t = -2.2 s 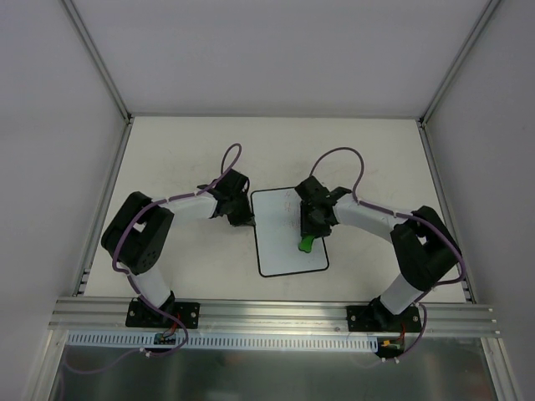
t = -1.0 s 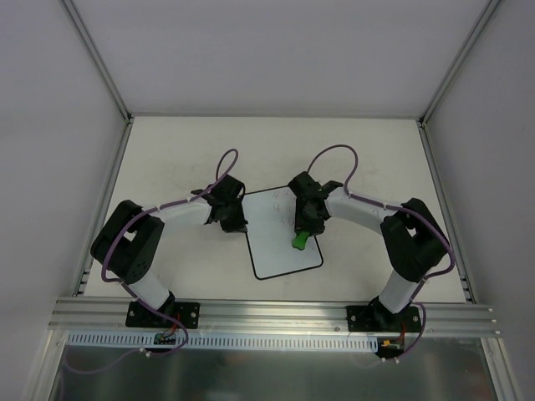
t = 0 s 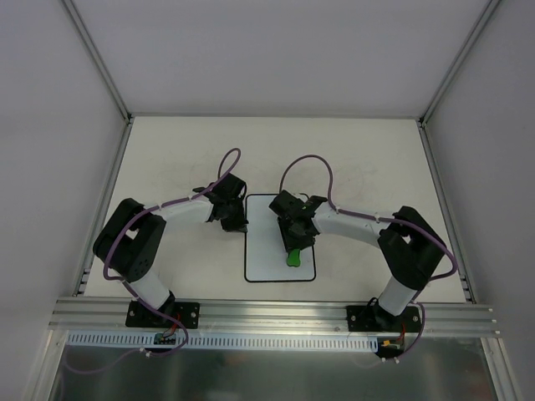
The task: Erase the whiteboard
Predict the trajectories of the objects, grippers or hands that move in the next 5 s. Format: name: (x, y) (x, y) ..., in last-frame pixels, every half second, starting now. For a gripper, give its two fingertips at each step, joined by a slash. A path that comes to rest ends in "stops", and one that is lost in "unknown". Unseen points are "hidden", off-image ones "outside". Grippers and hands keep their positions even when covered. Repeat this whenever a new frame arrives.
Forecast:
green bone-shaped eraser: (293, 256) (313, 258) (297, 260) (283, 261) (305, 260) (330, 256) (304, 242) (284, 253) (306, 260) (298, 257) (288, 252)
robot's left gripper: (244, 231)/(245, 231) (244, 231)/(244, 231) (244, 231)/(244, 231) (244, 231)/(244, 231) (243, 231)/(244, 231) (243, 231)/(243, 231) (241, 232)/(241, 232) (241, 232)/(241, 231) (241, 232)/(241, 232) (239, 233)/(239, 233) (234, 238)/(234, 238)
robot's right gripper: (290, 250)/(300, 248) (310, 252)/(320, 251) (283, 248)/(293, 246) (275, 255)/(284, 253) (304, 254)/(314, 255) (329, 250)/(338, 251) (302, 235)/(312, 234) (282, 248)/(291, 245) (305, 255)/(314, 252) (321, 249)/(331, 247) (280, 233)/(289, 231)

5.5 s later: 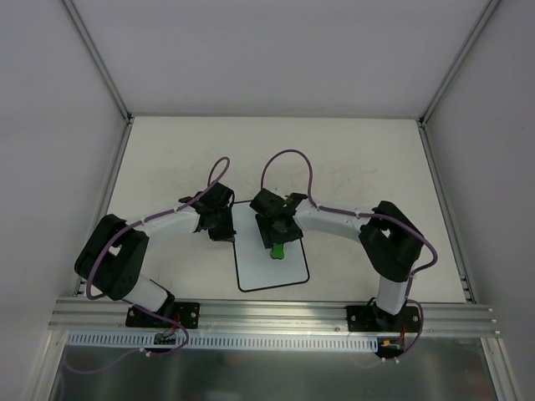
green bone-shaped eraser: (278, 248) (278, 248) (278, 248) (267, 241) (299, 226) (284, 222) (266, 218) (285, 216) (275, 219) (273, 221) (270, 220)
robot's right gripper: (271, 245)/(289, 239) (271, 243)/(287, 241) (275, 246)/(282, 245) (266, 238)/(269, 238) (298, 225)/(301, 225) (273, 226)/(276, 226) (266, 215)/(268, 215) (294, 215)/(297, 215) (264, 219)/(267, 218) (299, 220)/(302, 220) (271, 219)/(273, 219)

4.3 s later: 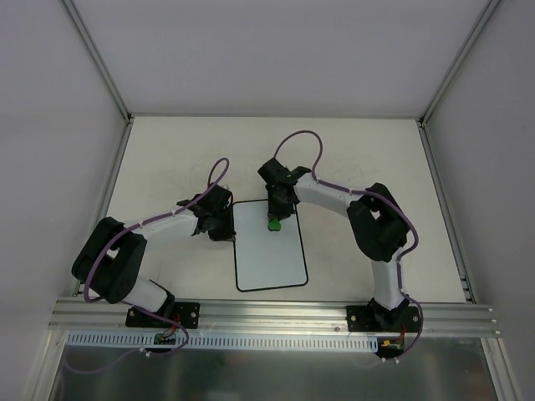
green bone-shaped eraser: (275, 221) (272, 221) (267, 215) (271, 210) (273, 214) (274, 218) (282, 216) (305, 216) (327, 219) (334, 232) (334, 232)
robot's left gripper: (233, 239)/(233, 239) (233, 240)/(233, 240) (233, 240)/(233, 240) (233, 240)/(233, 240) (231, 242)/(231, 242) (231, 243)/(231, 243) (232, 242)/(232, 242) (233, 241)/(233, 241) (230, 243)/(233, 242) (215, 235)/(241, 232) (177, 211)/(207, 209)
robot's right gripper: (275, 219)/(278, 219) (295, 220)/(298, 220) (254, 209)/(256, 208) (286, 207)/(289, 207) (299, 209)/(301, 209) (274, 216)/(276, 216) (271, 218)/(274, 218) (309, 213)/(312, 213) (327, 213)/(329, 214) (326, 229)/(346, 230) (355, 200)/(387, 203)

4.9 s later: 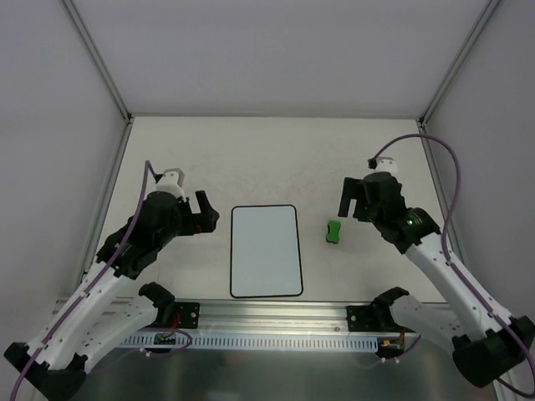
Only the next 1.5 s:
robot's left gripper: (188, 215)/(217, 213) (132, 215)/(163, 213) (138, 226)/(170, 223) (135, 227)/(167, 222)
robot's right gripper: (343, 203)/(374, 206) (401, 207)/(438, 214) (393, 221)/(429, 225) (393, 221)/(428, 225)

